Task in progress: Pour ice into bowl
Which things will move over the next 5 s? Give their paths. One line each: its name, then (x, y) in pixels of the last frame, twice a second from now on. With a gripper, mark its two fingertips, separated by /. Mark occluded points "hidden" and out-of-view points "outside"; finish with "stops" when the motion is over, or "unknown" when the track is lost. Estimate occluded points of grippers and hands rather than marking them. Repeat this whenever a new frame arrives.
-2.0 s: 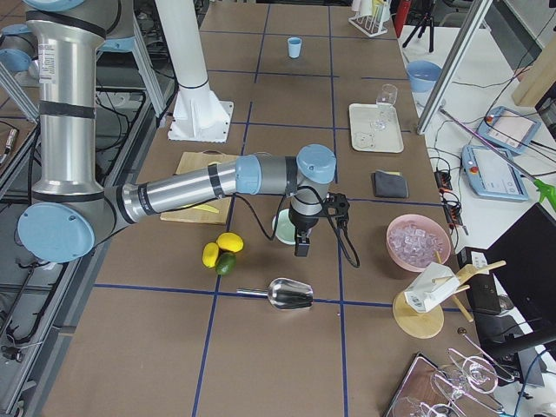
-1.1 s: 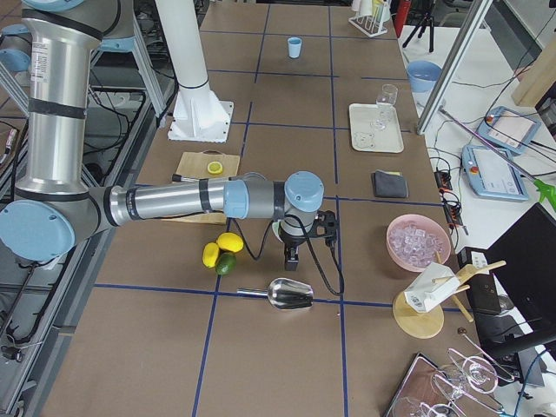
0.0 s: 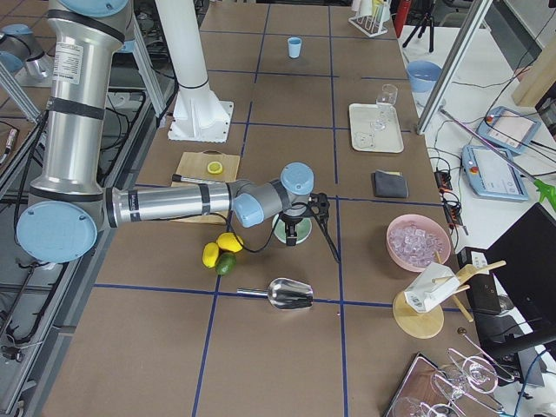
pale green bowl: (292, 227) (292, 227) (292, 227) (296, 206) (302, 179) (308, 152) (308, 135) (304, 121) (300, 108) (298, 102) (298, 102)
robot's right gripper: (288, 216)/(289, 241) (290, 222)/(291, 246) (289, 227)/(290, 248) (289, 236)/(290, 247) (294, 227)/(294, 228) (307, 169)/(306, 170) (301, 125)/(301, 126) (296, 115)/(296, 116) (292, 110)/(291, 111) (292, 108)/(291, 110) (304, 87)/(298, 102)

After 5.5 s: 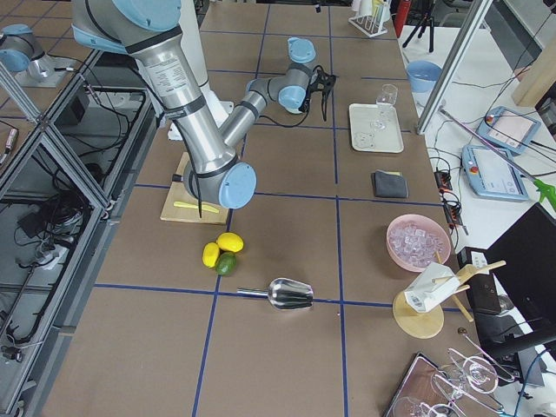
robot's left gripper: (323, 6)/(318, 12) (305, 12)/(300, 20) (295, 18)/(291, 26) (287, 32)/(285, 40) (289, 38)/(288, 45) (292, 41)/(291, 49) (294, 40)/(293, 50) (296, 42)/(295, 52) (298, 42)/(297, 52) (301, 44)/(301, 52) (308, 44)/(306, 52)
robot's right gripper: (314, 92)/(306, 111) (317, 100)/(308, 118) (318, 103)/(309, 121) stops

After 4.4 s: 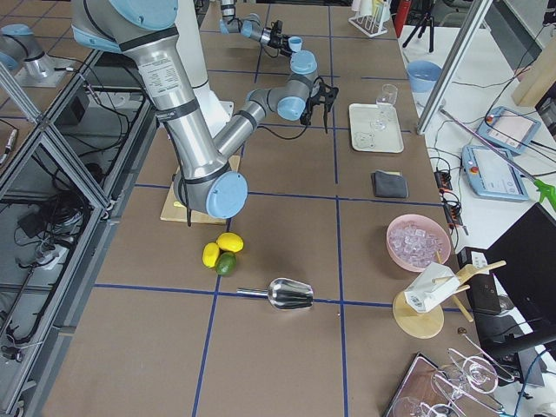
light blue cup: (295, 47) (298, 49) (302, 51) (306, 54) (306, 60) (306, 66) hidden hidden hidden hidden (290, 84)
robot's left gripper: (300, 45)/(300, 52) (306, 43)/(304, 50) (312, 50)/(308, 59) (315, 52)/(310, 64) (316, 53)/(310, 66) (316, 61)/(310, 73) (313, 73)/(305, 81) (310, 76)/(302, 80) (307, 75)/(299, 79) (305, 76)/(296, 77) (302, 77)/(292, 80)
robot's right gripper: (317, 105)/(308, 123) (317, 104)/(308, 123) (316, 107)/(307, 125) (317, 113)/(308, 132) (318, 121)/(309, 140) stops

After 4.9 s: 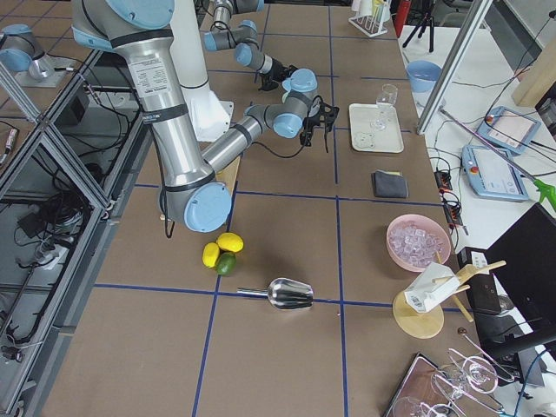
light blue cup: (290, 84) hidden hidden (303, 66) (304, 54) (304, 45) (302, 46) stops
robot's left gripper: (302, 77)/(293, 80) (304, 70)/(295, 78) (304, 64)/(298, 76) (305, 64)/(302, 75) (307, 54)/(306, 63) (308, 43)/(309, 51) (305, 46)/(307, 53) (304, 46)/(306, 53) (303, 46)/(305, 53) (300, 44)/(303, 54) (295, 41)/(295, 50)
robot's right gripper: (317, 126)/(308, 144) (314, 120)/(305, 139) (312, 117)/(305, 135) (312, 116)/(305, 134) (312, 115)/(305, 134) stops

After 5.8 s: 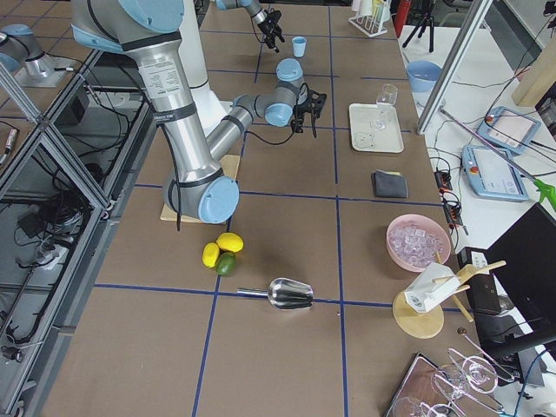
pale green bowl: (298, 102) (298, 102) (298, 102) (298, 102) (298, 102) (303, 116) (310, 134) (308, 160) (300, 194) (298, 202) (297, 206)
robot's left gripper: (284, 40)/(278, 50) (283, 30)/(275, 39) (293, 16)/(283, 24) outside/(298, 7) outside/(301, 5) stops
robot's right gripper: (308, 113)/(300, 131) (303, 103)/(295, 121) (298, 95)/(291, 112) (296, 99)/(290, 115) (292, 104)/(288, 115) (299, 109)/(299, 110) (306, 129)/(305, 129) (306, 181)/(306, 182) (297, 212)/(297, 213) (295, 219)/(295, 220) (297, 215)/(297, 222)

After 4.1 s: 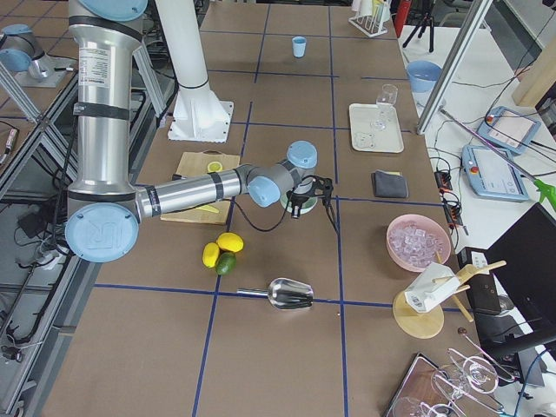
robot's left gripper: outside/(301, 2) outside/(301, 1) outside/(301, 1) outside/(301, 2) outside outside outside stops
robot's right gripper: (296, 213)/(296, 214) (295, 219)/(295, 220) (298, 214)/(298, 223) (314, 209)/(312, 234) (311, 242)/(313, 272) (300, 236)/(304, 267) (296, 231)/(301, 261) (290, 240)/(296, 269) (289, 240)/(297, 269) (289, 240)/(298, 268) (291, 249)/(299, 277)

